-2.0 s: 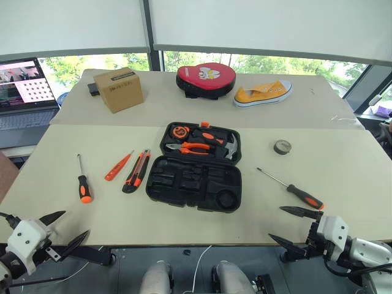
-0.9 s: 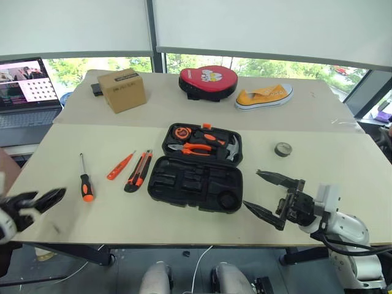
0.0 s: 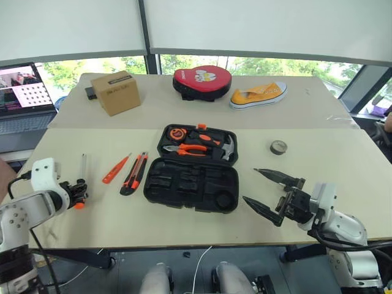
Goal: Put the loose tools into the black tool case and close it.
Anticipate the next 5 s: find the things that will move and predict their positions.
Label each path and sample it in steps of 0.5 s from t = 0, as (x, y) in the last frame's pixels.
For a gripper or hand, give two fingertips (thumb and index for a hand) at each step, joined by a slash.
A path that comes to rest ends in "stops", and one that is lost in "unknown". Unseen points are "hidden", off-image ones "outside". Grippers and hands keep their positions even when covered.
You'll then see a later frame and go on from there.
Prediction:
black and orange screwdriver: (81, 187) (126, 147) (192, 163) (186, 166) (190, 165) (190, 166) (189, 167) (188, 167) (187, 167) (188, 167) (183, 168)
black and orange screwdriver: (293, 192) (304, 195) (298, 194) (299, 194) (301, 195) (301, 195) (299, 195) (298, 194) (297, 193) (297, 191) (285, 175)
orange voltage tester pen: (116, 169) (127, 165) hidden hidden (124, 165) hidden (123, 166) (122, 166) (122, 167) (122, 168) (117, 169)
orange and black utility knife: (134, 175) (145, 170) (138, 171) (140, 171) (141, 170) (142, 170) (141, 171) (140, 171) (140, 172) (141, 172) (136, 174)
roll of electrical tape: (278, 147) (292, 150) (285, 146) (287, 147) (289, 148) (289, 148) (287, 149) (286, 147) (283, 147) (286, 148) (280, 146)
black tool case: (194, 169) (204, 168) (198, 168) (200, 168) (202, 168) (202, 168) (201, 168) (199, 168) (198, 168) (199, 169) (194, 169)
left gripper: (78, 186)/(88, 187) (127, 145)/(127, 153) (187, 160)/(186, 166) (183, 164)/(181, 169) (185, 153)/(183, 164) (199, 160)/(198, 164) (191, 160)/(192, 167) (156, 152)/(163, 177) (145, 198)/(147, 233) (149, 195)/(153, 229) (143, 185)/(151, 217)
right gripper: (255, 169)/(243, 196) (286, 164)/(266, 187) (288, 173)/(266, 195) (287, 178)/(264, 200) (285, 178)/(263, 200) (284, 175)/(261, 196) (289, 175)/(265, 196) (319, 193)/(294, 210) (336, 217)/(315, 236) (316, 193)/(302, 210) (298, 176)/(292, 188)

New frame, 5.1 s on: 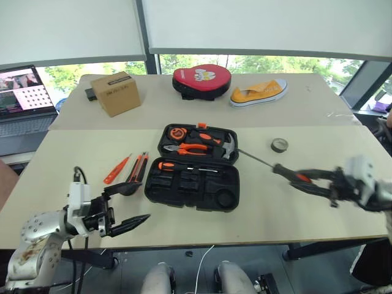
black and orange screwdriver: (283, 171) (216, 171) (215, 174) (214, 176) (212, 177) (212, 177) (212, 177) (213, 177) stops
orange voltage tester pen: (116, 170) (121, 166) (121, 166) (119, 167) (118, 167) (118, 167) (118, 167) (120, 167) (120, 167) (122, 164) (145, 158)
roll of electrical tape: (279, 145) (286, 146) (286, 146) (285, 146) (284, 145) (284, 146) (284, 146) (285, 147) (284, 147) (286, 147) (288, 148)
left gripper: (142, 183)/(151, 214) (127, 182)/(141, 206) (128, 182)/(144, 207) (128, 180)/(144, 205) (126, 178)/(142, 202) (123, 180)/(140, 202) (120, 183)/(138, 202) (96, 175)/(117, 189) (93, 166)/(113, 175) (115, 159)/(128, 166) (142, 156)/(146, 162)
right gripper: (294, 172)/(290, 183) (230, 168)/(228, 179) (224, 171)/(223, 181) (219, 169)/(219, 178) (210, 165)/(209, 173) (204, 167)/(203, 173) (197, 170)/(197, 173) (237, 163)/(230, 180) (263, 164)/(250, 192) (262, 162)/(247, 190) (266, 167)/(252, 195)

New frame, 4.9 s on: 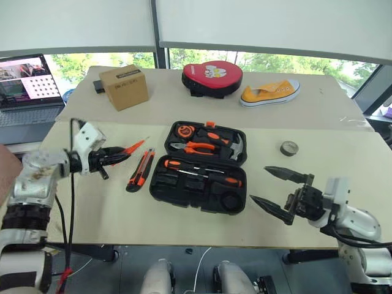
orange voltage tester pen: (128, 151) (180, 173) (185, 176) (182, 178) (183, 177) (183, 177) (181, 178) stops
left gripper: (126, 149)/(131, 155) (174, 171)/(176, 178) (177, 173)/(178, 181) (175, 175)/(175, 183) (181, 168)/(179, 182) (181, 172)/(180, 175) (183, 175)/(181, 178) (141, 156)/(153, 169) (28, 216)/(57, 221) (104, 168)/(128, 173) (130, 171)/(150, 173)
right gripper: (264, 168)/(249, 195) (269, 168)/(256, 197) (268, 171)/(254, 200) (263, 172)/(250, 200) (260, 172)/(247, 201) (257, 173)/(244, 200) (258, 173)/(244, 200) (272, 174)/(258, 200) (273, 179)/(260, 205) (266, 169)/(252, 195) (263, 167)/(249, 192)

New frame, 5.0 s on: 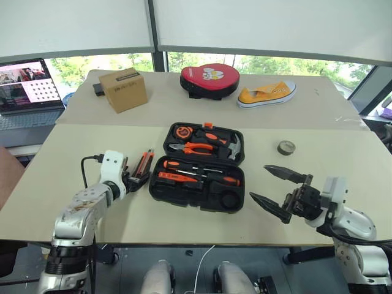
orange and black utility knife: (140, 171) (146, 167) (150, 161) (165, 173) (180, 185) (189, 193) (188, 196) (188, 199) (187, 200) (186, 199) (184, 199)
left gripper: (130, 171)/(150, 173) (140, 166)/(153, 171) (153, 156)/(154, 171) (165, 168)/(165, 182) (177, 180)/(176, 193) (185, 187)/(184, 201) (187, 189)/(186, 199) (190, 191)/(188, 197) (180, 183)/(181, 191) (142, 147)/(154, 169) (146, 148)/(157, 170)
right gripper: (263, 167)/(249, 192) (258, 166)/(244, 192) (265, 173)/(252, 200) (267, 177)/(253, 204) (269, 181)/(255, 208) (270, 183)/(256, 209) (269, 182)/(254, 208) (268, 181)/(253, 207) (282, 184)/(264, 205) (333, 185)/(307, 196) (305, 137)/(285, 151)

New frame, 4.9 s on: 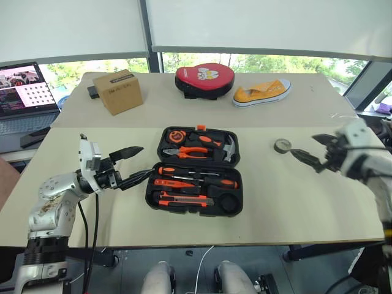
black and orange screwdriver: (183, 171) (186, 171) (185, 171) (185, 171) (186, 170) (186, 170) (188, 172) (191, 175) stops
black and orange screwdriver: (212, 181) (214, 181) (214, 181) (214, 181) (214, 180) (214, 179) (217, 181) (220, 183) stops
orange voltage tester pen: (175, 184) (177, 184) (177, 183) (177, 183) (177, 182) (177, 182) (180, 185) (183, 188) stops
orange and black utility knife: (183, 199) (186, 200) (185, 199) (185, 199) (185, 198) (186, 198) (189, 201) (192, 204) stops
roll of electrical tape: (282, 146) (287, 145) (285, 146) (248, 167) (233, 193) (232, 200) (235, 202) (240, 204) stops
black tool case: (196, 173) (198, 172) (198, 172) (198, 172) (198, 171) (198, 171) (201, 173) (204, 175) stops
left gripper: (144, 148)/(155, 169) (153, 150)/(164, 174) (154, 152)/(164, 176) (157, 167)/(162, 196) (156, 177)/(159, 207) (148, 168)/(156, 195) (153, 166)/(159, 184) (162, 167)/(163, 175) (149, 165)/(156, 172) (169, 155)/(169, 159) (176, 154)/(174, 158)
right gripper: (312, 137)/(290, 150) (280, 138)/(267, 155) (280, 140)/(274, 150) (246, 164)/(244, 172) (233, 193)/(227, 203) (235, 193)/(233, 211) (241, 186)/(240, 201) (247, 180)/(247, 186) (256, 177)/(254, 181) (243, 155)/(242, 159) (239, 153)/(239, 156)

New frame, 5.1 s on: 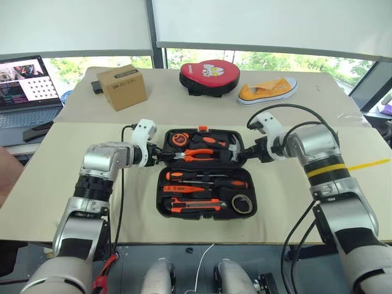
black and orange screwdriver: (192, 176) (189, 173) (184, 173) hidden hidden hidden hidden hidden hidden hidden hidden
black and orange screwdriver: (221, 184) (219, 178) (212, 183) hidden hidden hidden hidden hidden hidden hidden hidden
orange voltage tester pen: (184, 189) (182, 183) (175, 185) hidden hidden hidden hidden hidden hidden hidden hidden
orange and black utility knife: (194, 205) (192, 197) (182, 200) hidden hidden hidden hidden hidden hidden hidden hidden
roll of electrical tape: (242, 204) (240, 195) (229, 205) hidden hidden hidden hidden hidden hidden hidden hidden
black tool case: (206, 175) (203, 165) (197, 178) (197, 193) (197, 193) (198, 182) (198, 175) (197, 174) (197, 175) stops
left gripper: (176, 154)/(175, 158) (171, 147)/(170, 151) (149, 154)/(153, 158) (109, 171)/(127, 187) (156, 149)/(156, 152) (154, 170)/(154, 174) (146, 171)/(146, 174) (199, 170)/(198, 172) (214, 171)/(214, 173) stops
right gripper: (239, 153)/(238, 157) (239, 147)/(238, 151) (246, 164)/(244, 169) (259, 197)/(256, 212) (231, 231)/(231, 233) (226, 202)/(226, 205) (235, 182)/(235, 185) (242, 191)/(242, 194) (236, 191)/(236, 193) (227, 188)/(227, 190) (221, 192)/(221, 194)
human hand: outside outside outside outside outside outside (39, 136)/(43, 122) (16, 126)/(18, 119) outside outside outside

